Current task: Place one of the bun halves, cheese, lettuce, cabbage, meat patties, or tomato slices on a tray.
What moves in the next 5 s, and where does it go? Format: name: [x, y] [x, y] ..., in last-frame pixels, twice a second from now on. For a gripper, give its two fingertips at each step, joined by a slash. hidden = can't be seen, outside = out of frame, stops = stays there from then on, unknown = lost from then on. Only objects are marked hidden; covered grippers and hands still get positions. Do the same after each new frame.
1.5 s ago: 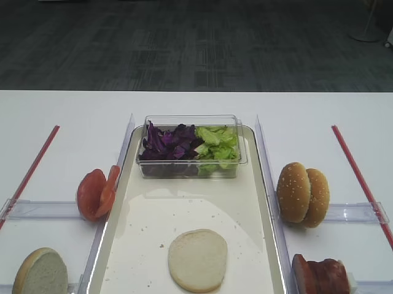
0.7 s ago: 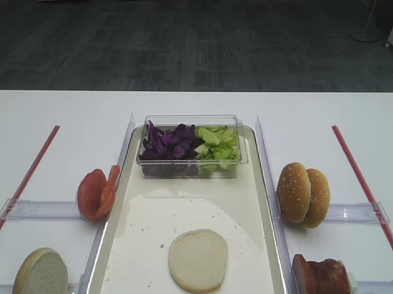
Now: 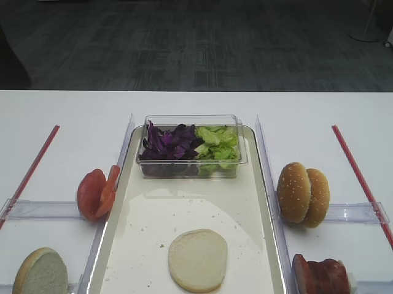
robot's right gripper: outside outside [362, 116]/outside [333, 103]/[362, 105] [321, 103]/[349, 105] [275, 101]/[299, 101] [225, 106]/[248, 105] [200, 123]/[222, 119] [198, 133]/[219, 129] [197, 137]/[217, 133] [201, 142]/[217, 138]

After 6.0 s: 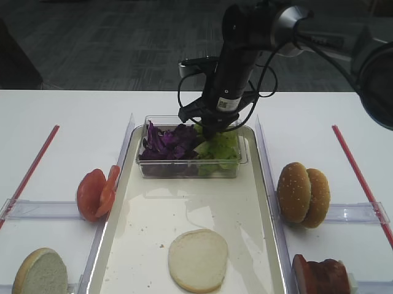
green lettuce leaf: [216, 135] [215, 132] [214, 126] [212, 117] [211, 114] [217, 148] [223, 181] [218, 231] [211, 251] [207, 255] [204, 256]
robot's right gripper: [206, 138]/[213, 136] [208, 136]/[210, 135] [208, 129]/[210, 128] [210, 119]/[212, 118] [199, 108]/[201, 107] [200, 123]/[203, 122] [211, 176]/[213, 174] [204, 238]/[206, 235] [201, 254]/[203, 251] [193, 255]/[196, 253] [193, 263]/[195, 260]

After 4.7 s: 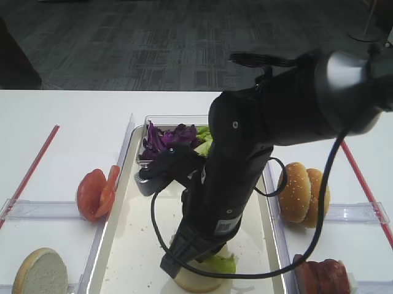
green lettuce leaf: [206, 256] [203, 256] [203, 256] [204, 252] [205, 249] [205, 246] stops
robot's right gripper: [193, 260]/[195, 258] [191, 260]/[193, 258] [186, 265]/[196, 253] [180, 270]/[200, 246] [176, 260]/[197, 236] [173, 249]/[194, 225] [183, 182]/[204, 167] [247, 131]/[269, 123] [310, 115]/[335, 112] [340, 119]/[367, 117] [367, 118]/outside

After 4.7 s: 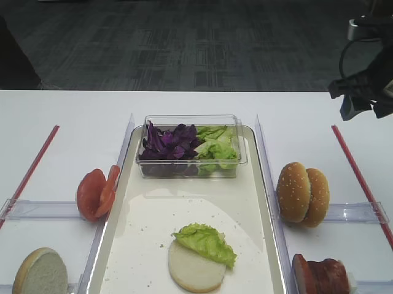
robot's right gripper: [347, 114]/[374, 112] [384, 128]/outside outside outside stops

